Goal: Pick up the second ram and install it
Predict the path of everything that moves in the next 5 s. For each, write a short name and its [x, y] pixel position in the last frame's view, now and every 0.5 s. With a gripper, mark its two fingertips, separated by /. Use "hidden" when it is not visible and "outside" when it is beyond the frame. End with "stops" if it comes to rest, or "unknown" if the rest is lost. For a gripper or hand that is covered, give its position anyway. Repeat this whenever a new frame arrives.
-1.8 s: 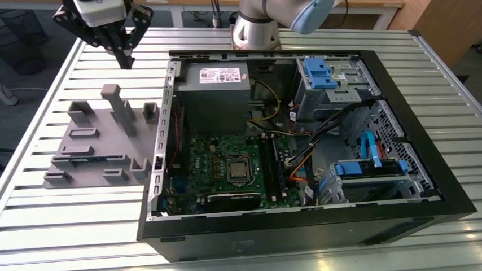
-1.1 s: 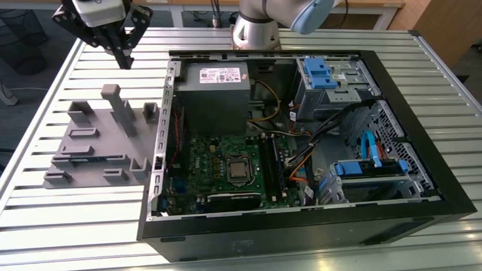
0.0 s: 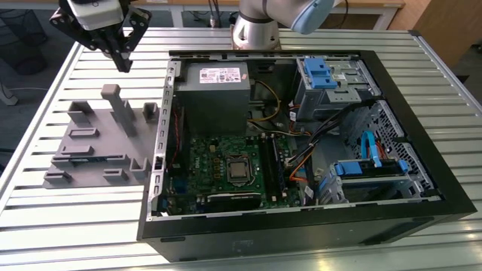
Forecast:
gripper: [128, 72]/[127, 72] [127, 74]/[127, 74] [125, 76]/[124, 76] [119, 77]/[118, 77] [113, 79]/[113, 79] [109, 81]/[109, 81] [105, 84]/[105, 84] [101, 87]/[100, 87] [94, 87]/[94, 87] [86, 87]/[85, 87] [82, 88]/[82, 88]

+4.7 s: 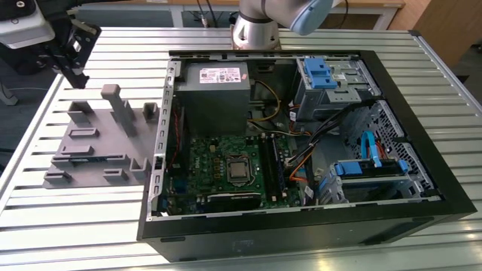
gripper: [84, 88]/[83, 88] [82, 88]/[81, 87] [79, 85]/[78, 85] [72, 85]/[72, 85] [62, 85]/[62, 85] [54, 85]/[54, 85] stops

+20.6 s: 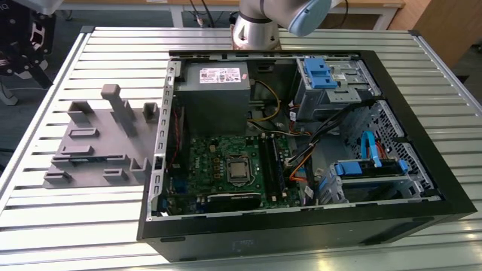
gripper: [48, 87]/[48, 88] [48, 88]/[48, 88] [48, 88]/[47, 88] [47, 89]/[47, 89] [47, 89]/[47, 89] [47, 89]/[47, 89] [47, 90]/[47, 90] [47, 90]/[46, 90] [47, 90]/[46, 90] [47, 90]/[46, 91] [52, 86]/[43, 97]

